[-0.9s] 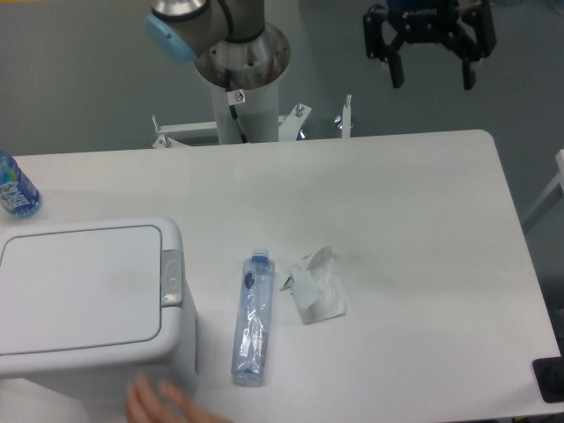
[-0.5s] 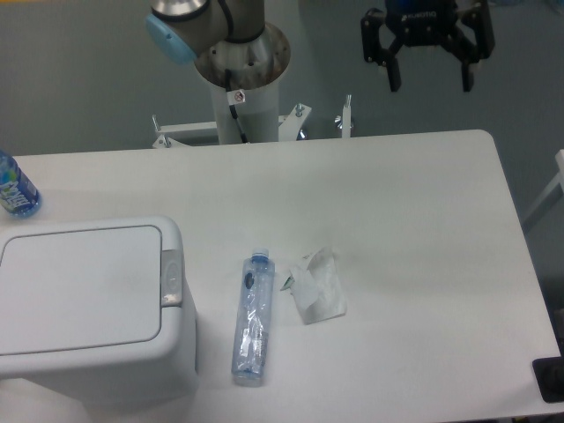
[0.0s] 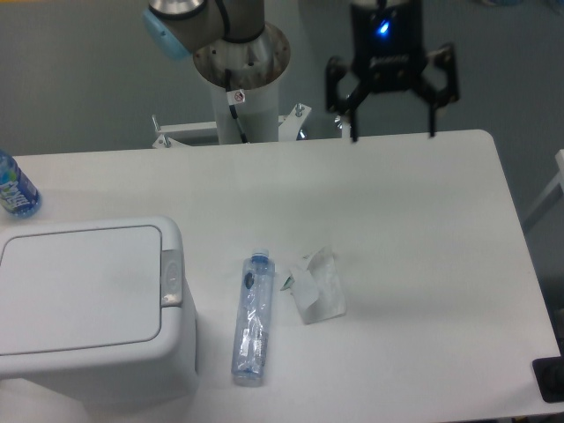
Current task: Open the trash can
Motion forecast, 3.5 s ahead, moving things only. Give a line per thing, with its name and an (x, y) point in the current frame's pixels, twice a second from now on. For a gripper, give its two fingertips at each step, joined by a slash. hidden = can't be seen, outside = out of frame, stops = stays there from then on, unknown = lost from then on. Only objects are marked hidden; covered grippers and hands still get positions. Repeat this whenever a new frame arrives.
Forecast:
white trash can lid: (80, 289) (80, 289) (80, 289) (80, 289) (80, 289) (22, 285) (8, 287) (9, 287)
gripper: (439, 128)/(368, 134) (317, 212)/(249, 213) (268, 257)/(199, 255) (249, 282)/(180, 281) (252, 289)/(183, 288) (253, 292)/(184, 291) (254, 291)/(185, 291) (366, 244)/(293, 260)

